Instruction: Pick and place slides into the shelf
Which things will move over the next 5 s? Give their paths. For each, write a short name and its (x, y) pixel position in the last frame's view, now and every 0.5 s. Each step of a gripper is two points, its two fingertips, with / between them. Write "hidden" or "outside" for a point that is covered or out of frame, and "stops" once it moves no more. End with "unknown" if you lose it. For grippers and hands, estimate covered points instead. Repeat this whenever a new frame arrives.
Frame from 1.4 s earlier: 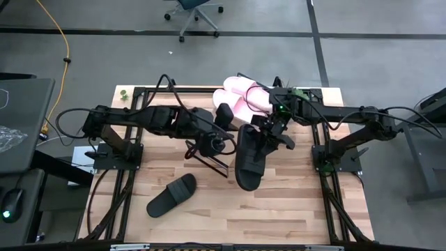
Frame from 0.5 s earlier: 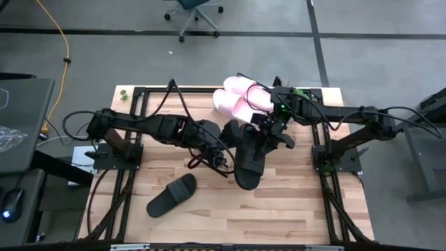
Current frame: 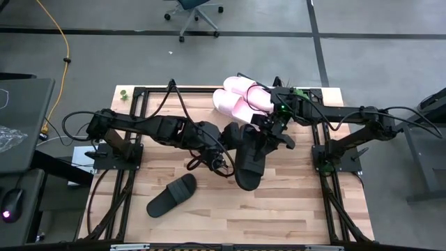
black slide sandal: (249, 158) (249, 158) (249, 158) (248, 154) (243, 132) (237, 110) (233, 95) (233, 94) (235, 92) (237, 89) (238, 90)
robot's left gripper: (243, 144)/(239, 147) (242, 145)/(240, 146) (242, 145)/(240, 146) (240, 147)/(238, 148) (236, 135)/(234, 136) (225, 104)/(224, 106) (220, 91)/(219, 93) (222, 89)/(221, 91) (222, 89)/(221, 91) (225, 86)/(225, 87) (227, 88)/(227, 88)
robot's right gripper: (254, 159)/(254, 159) (254, 159)/(254, 159) (254, 158)/(252, 158) (250, 151)/(246, 149) (240, 118)/(238, 116) (257, 96)/(257, 95) (268, 99)/(266, 100) (264, 104)/(260, 108) (263, 110)/(259, 116) (264, 106)/(260, 113) (261, 106)/(257, 113)

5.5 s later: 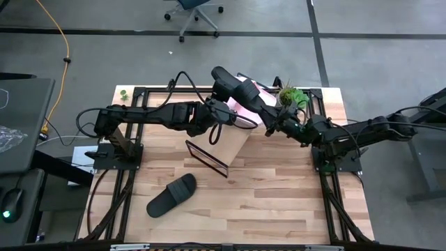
black slide sandal: (238, 90) (239, 89) (240, 86) (241, 85) (237, 103) (233, 120) (227, 127) (225, 126) (229, 128) stops
robot's left gripper: (227, 87)/(227, 88) (227, 87)/(227, 89) (228, 85)/(225, 90) (221, 74)/(217, 84) (197, 64)/(198, 74) (188, 76)/(190, 86) (189, 87)/(189, 96) (187, 90)/(187, 100) stops
robot's right gripper: (260, 105)/(257, 109) (259, 106)/(258, 108) (259, 106)/(259, 106) (261, 104)/(260, 105) (258, 118)/(257, 119) (255, 135)/(255, 136) (244, 142)/(244, 143) (242, 141)/(242, 141) (245, 142)/(245, 143) (248, 141)/(248, 142) (250, 141)/(250, 142)

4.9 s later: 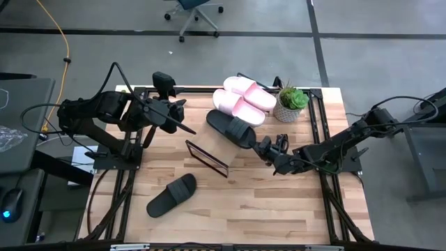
robot's left gripper: (185, 89)/(186, 99) (186, 90)/(186, 100) (186, 90)/(186, 101) (186, 90)/(186, 101) (186, 90)/(186, 101) (186, 90)/(186, 101) (186, 91)/(186, 101) (184, 94)/(184, 105) (171, 110)/(172, 121) (162, 147)/(163, 155) (166, 170)/(168, 174)
robot's right gripper: (249, 141)/(250, 142) (251, 141)/(251, 142) (252, 140)/(252, 141) (252, 137)/(253, 138) (252, 137)/(253, 138) (252, 136)/(254, 139) (259, 133)/(261, 137) (275, 121)/(277, 124) (274, 134)/(276, 132) (274, 139)/(277, 136) (275, 141)/(278, 138)

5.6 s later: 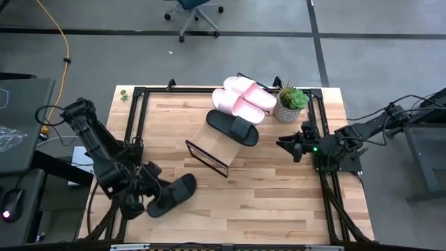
black slide sandal: (171, 195) (171, 195) (171, 195) (171, 195) (171, 195) (171, 195) (174, 195) (174, 195) (176, 200) (177, 197) (185, 184)
robot's left gripper: (171, 184)/(175, 189) (173, 182)/(177, 187) (171, 187)/(175, 194) (169, 198)/(165, 207) (175, 193)/(169, 197) (178, 189)/(172, 193) (177, 192)/(177, 192) (177, 193)/(177, 193) (181, 197)/(180, 197) (179, 195)/(179, 195) (184, 184)/(184, 184)
robot's right gripper: (276, 142)/(279, 139) (277, 140)/(279, 137) (277, 137)/(279, 136) (278, 135)/(280, 133) (279, 132)/(281, 130) (279, 132)/(281, 130) (279, 131)/(282, 130) (279, 132)/(282, 130) (279, 132)/(282, 130) (277, 138)/(280, 136) (273, 146)/(273, 146)

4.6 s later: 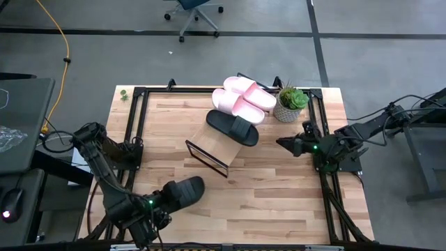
black slide sandal: (177, 196) (187, 181) (196, 173) (203, 175) (207, 175) (208, 176) (210, 173) (211, 171) (213, 165) (217, 149) (231, 140)
robot's left gripper: (179, 193)/(179, 193) (186, 180)/(186, 180) (197, 170)/(197, 170) (203, 173)/(203, 173) (207, 174)/(207, 174) (208, 175)/(208, 175) (212, 170)/(212, 170) (212, 170)/(211, 170) (207, 166)/(202, 168) (196, 153)/(193, 157) (186, 144)/(184, 149)
robot's right gripper: (276, 141)/(278, 139) (270, 149)/(269, 149) (249, 157)/(247, 157) (244, 158)/(242, 158) (241, 160)/(240, 159) (236, 164)/(236, 163) (235, 164)/(234, 163) (235, 163)/(235, 163) (237, 159)/(237, 159) (243, 147)/(243, 147) (255, 146)/(255, 146)

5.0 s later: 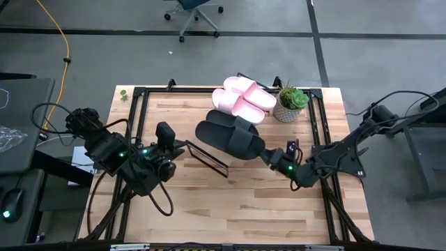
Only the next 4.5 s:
black slide sandal: (231, 140) (227, 140) (224, 140) (222, 140) (222, 141) (221, 142) (220, 145) stops
robot's right gripper: (255, 146)/(255, 146) (247, 149)/(246, 149) (243, 151)/(243, 152) (243, 151)/(243, 152) (242, 152)/(242, 152) (240, 154)/(240, 154) stops

